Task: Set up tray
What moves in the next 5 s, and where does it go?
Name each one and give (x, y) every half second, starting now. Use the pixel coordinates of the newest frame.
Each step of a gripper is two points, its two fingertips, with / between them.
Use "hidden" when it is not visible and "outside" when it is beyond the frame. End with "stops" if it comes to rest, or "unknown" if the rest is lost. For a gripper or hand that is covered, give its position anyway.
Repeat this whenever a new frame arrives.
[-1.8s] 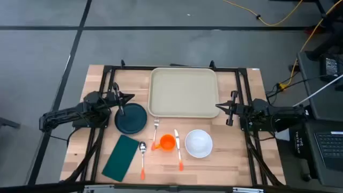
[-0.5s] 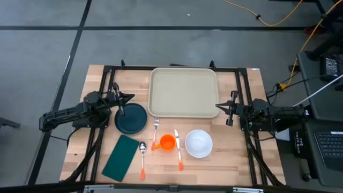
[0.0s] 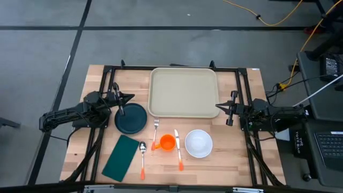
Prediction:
robot's left gripper: (135, 95)/(135, 95) (135, 95)/(135, 95) (135, 95)/(135, 95) (135, 95)/(135, 95) (135, 95)/(135, 95) (135, 99)/(135, 99) (137, 100)/(137, 100) (143, 102)/(143, 102) (150, 110)/(150, 110) (156, 120)/(156, 120) (157, 131)/(157, 131)
robot's right gripper: (216, 106)/(216, 105) (216, 106)/(216, 105) (216, 106)/(216, 105) (216, 106)/(216, 105) (216, 106)/(216, 105) (216, 105)/(216, 105) (218, 103)/(218, 103) (211, 101)/(211, 101) (205, 106)/(205, 105) stops

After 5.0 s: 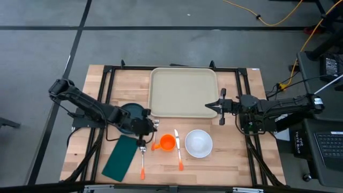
robot's left gripper: (157, 131)/(157, 131) (161, 141)/(161, 141) (169, 144)/(169, 144) (169, 144)/(169, 144) (169, 144)/(169, 144) (170, 140)/(169, 145) (170, 138)/(168, 147) (173, 143)/(171, 151) (167, 143)/(167, 150) (168, 145)/(168, 152) (170, 145)/(171, 152)

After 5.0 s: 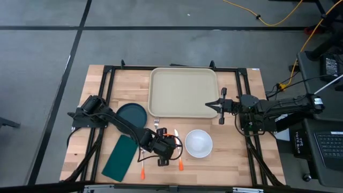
orange cup: (167, 143) (167, 143) (167, 143) (166, 142) (163, 137) (162, 132) (163, 122) (163, 100) (163, 84) (165, 75) (163, 72)
robot's left gripper: (170, 145)/(171, 152) (170, 148)/(170, 153) (169, 149)/(169, 152) (168, 151)/(168, 152) (162, 146)/(162, 146) (160, 138)/(160, 138) (161, 129)/(161, 129) (163, 105)/(163, 106) (162, 88)/(162, 88) (164, 81)/(164, 81) (163, 77)/(163, 77)

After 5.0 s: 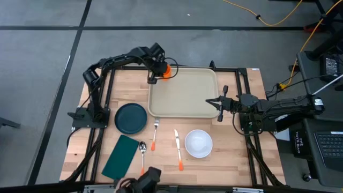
robot's left gripper: (163, 77)/(163, 77) (164, 76)/(164, 76) (164, 76)/(164, 76) (164, 77)/(164, 77) (164, 76)/(164, 76) (165, 76)/(165, 78) (166, 75)/(165, 77) (166, 73)/(166, 76) (167, 75)/(166, 78) (166, 85)/(166, 85) (164, 107)/(164, 107)

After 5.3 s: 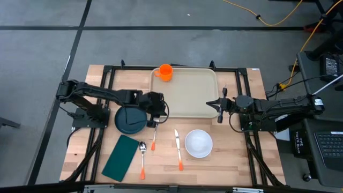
robot's left gripper: (167, 115)/(167, 115) (172, 125)/(172, 125) (172, 127)/(172, 127) (172, 127)/(172, 127) (172, 127)/(172, 127) (171, 128)/(171, 129) (167, 140)/(167, 140) (162, 150)/(162, 150) (161, 153)/(161, 153) stops
robot's right gripper: (206, 103)/(206, 103) (206, 106)/(206, 105) (209, 113)/(209, 113) (211, 132)/(211, 132) (214, 141)/(215, 140) (214, 138)/(215, 137) (211, 136)/(213, 133) (211, 136)/(213, 133) (210, 137)/(213, 135) (208, 138)/(211, 136) (208, 139)/(211, 137)

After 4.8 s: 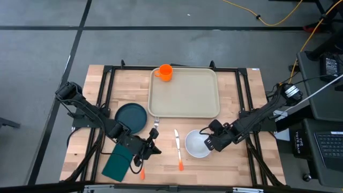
white bowl: (198, 144) (199, 144) (199, 144) (199, 144) (202, 147) (202, 146) (199, 137) (197, 128) stops
robot's left gripper: (161, 153)/(161, 153) (161, 153)/(161, 153) (161, 153)/(161, 153) (161, 152)/(161, 153) (161, 152)/(161, 153) (164, 147)/(162, 150) (170, 137)/(168, 141) (176, 133)/(174, 136) (187, 137)/(185, 140) (188, 132)/(186, 136) (186, 130)/(183, 133)
robot's right gripper: (209, 139)/(211, 137) (208, 140)/(211, 138) (208, 140)/(211, 138) (208, 140)/(211, 138) (210, 140)/(210, 140) (210, 139)/(210, 139) (205, 128)/(205, 128) (203, 119)/(204, 119) stops

